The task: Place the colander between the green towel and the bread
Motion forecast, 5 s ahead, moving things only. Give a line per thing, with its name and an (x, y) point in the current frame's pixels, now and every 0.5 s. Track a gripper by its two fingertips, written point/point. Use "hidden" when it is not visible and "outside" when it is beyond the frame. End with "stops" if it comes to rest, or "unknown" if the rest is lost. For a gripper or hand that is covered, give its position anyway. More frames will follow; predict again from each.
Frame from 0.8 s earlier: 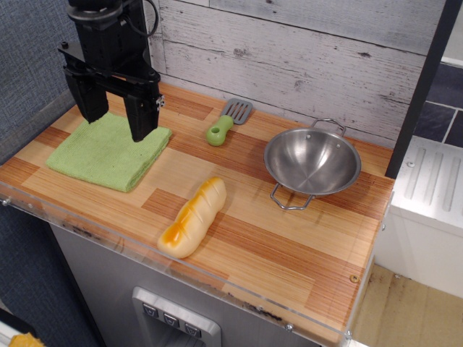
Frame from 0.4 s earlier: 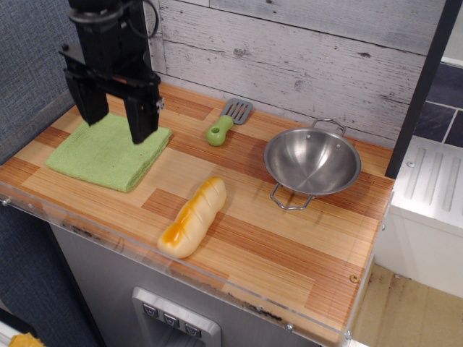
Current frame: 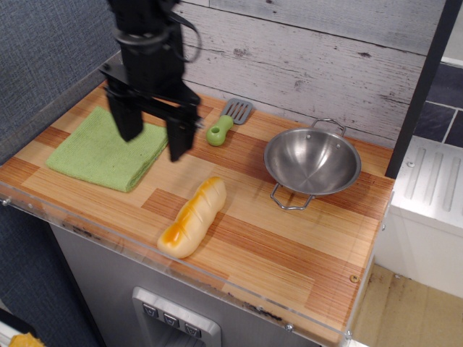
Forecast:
silver metal colander: (313, 162) (313, 162) (311, 163) (309, 167) (307, 172) (299, 164) (287, 147) (203, 137) (119, 127) (101, 127) (118, 130)
black robot gripper: (130, 140)/(177, 160) (196, 150)/(244, 171) (225, 158)/(272, 176) (236, 168)/(272, 182) (247, 177)/(272, 189) (247, 163)/(264, 171) (240, 132)/(250, 137) (157, 125)/(166, 129) (74, 118)/(83, 122) (57, 119)/(66, 123) (80, 115)/(102, 125)

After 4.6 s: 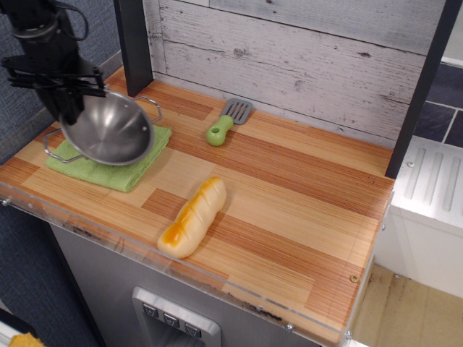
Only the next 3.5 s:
silver metal colander: (106, 129) (121, 131) (135, 133) (155, 148) (153, 157) (157, 153) stops
black robot gripper: (62, 120)/(72, 124) (84, 114)/(110, 125) (106, 109)/(148, 126) (155, 115)/(204, 139) (152, 132)/(200, 155) (169, 121)/(218, 143) (167, 123)/(217, 144) (166, 125)/(216, 144)

